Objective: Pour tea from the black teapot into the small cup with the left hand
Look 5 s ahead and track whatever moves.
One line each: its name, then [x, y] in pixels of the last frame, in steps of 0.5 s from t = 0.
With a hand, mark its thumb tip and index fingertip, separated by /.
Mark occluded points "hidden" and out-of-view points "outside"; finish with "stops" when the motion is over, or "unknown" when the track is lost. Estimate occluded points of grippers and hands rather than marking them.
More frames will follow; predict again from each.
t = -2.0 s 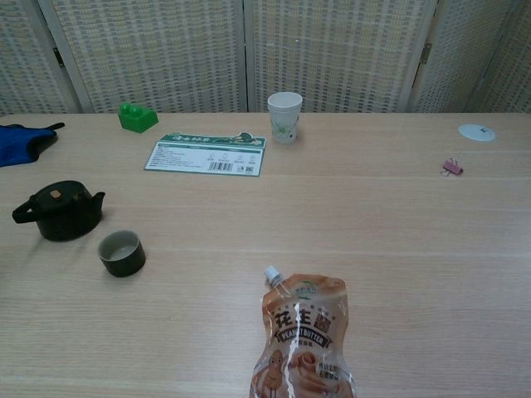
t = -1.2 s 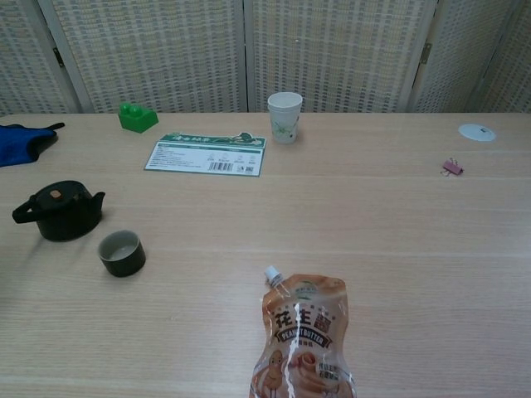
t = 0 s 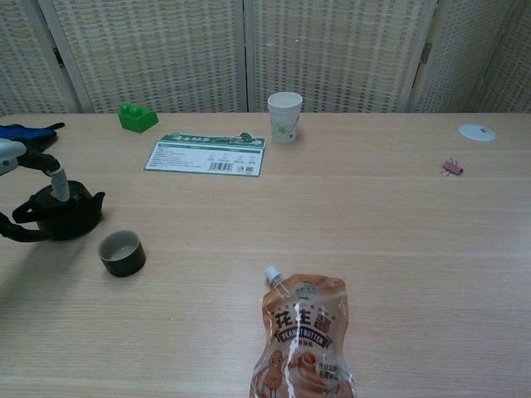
black teapot: [63, 211] [63, 211] [63, 211] [61, 210] [54, 208] [51, 207] [51, 207] [50, 208] [45, 211] stops
left robot hand: [51, 235]/[64, 199] [60, 236]/[61, 206] [69, 233]/[71, 201] [69, 241]/[72, 208] [41, 245]/[44, 211] [31, 241]/[34, 207] [27, 238]/[32, 202] [29, 238]/[33, 205] [29, 242]/[34, 210] [26, 245]/[29, 214] [18, 253]/[19, 221]

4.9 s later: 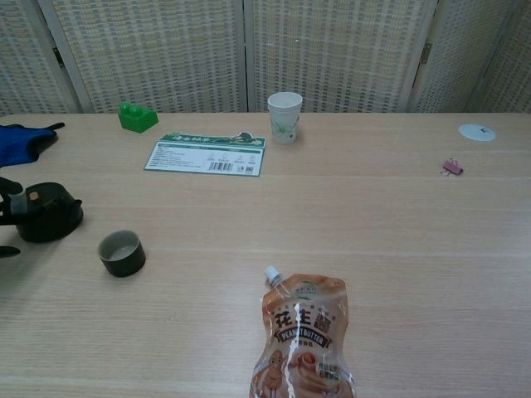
black teapot: [43, 212] [43, 215] [42, 217] [41, 219] [33, 227] [26, 235] [8, 242] [0, 213] [0, 203] [3, 205] [23, 207]
left robot hand: [18, 251]/[20, 220] [15, 260]/[15, 228] [18, 268]/[16, 239] [18, 277]/[12, 247] [21, 278]/[3, 252] [38, 235]/[3, 229] [35, 187]/[0, 198] [15, 177]/[0, 182] [10, 167]/[0, 174] [17, 165]/[0, 170] [47, 170]/[11, 167]

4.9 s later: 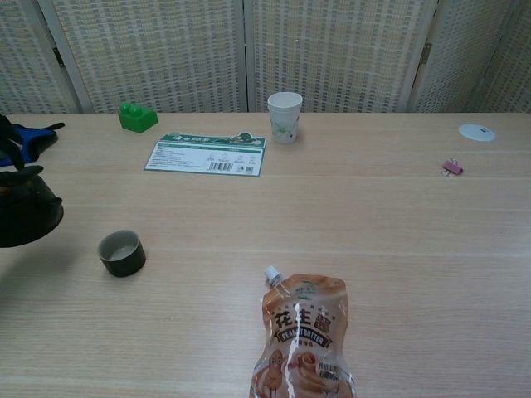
black teapot: [18, 207] [40, 207] [37, 197] [46, 197] [55, 201] [62, 203] [56, 199] [54, 195] [51, 191] [45, 185] [44, 183]
left robot hand: [41, 168]/[5, 167] [70, 178]/[33, 167] [73, 179]/[44, 175] [81, 182]/[55, 178] [91, 189]/[66, 185] [99, 194]/[74, 189] [95, 192]/[70, 187] [95, 192]/[69, 186] [92, 191]/[66, 184] [88, 189]/[61, 181] [86, 188]/[61, 181]

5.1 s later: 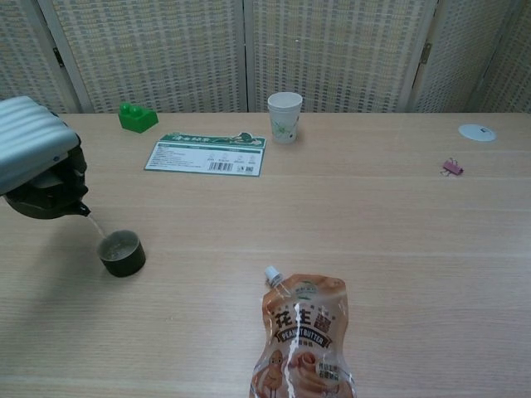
black teapot: [44, 182] [44, 183] [48, 188] [66, 198] [75, 189] [64, 188] [52, 197] [48, 204] [50, 212] [48, 220] [46, 223]
left robot hand: [86, 188]/[61, 181] [86, 189]/[61, 181] [90, 190]/[65, 183] [96, 181]/[68, 177] [89, 150]/[55, 145] [80, 135]/[43, 136] [77, 143]/[41, 146] [76, 152]/[41, 155] [77, 165]/[42, 169] [77, 176]/[42, 189] [70, 167]/[61, 178]

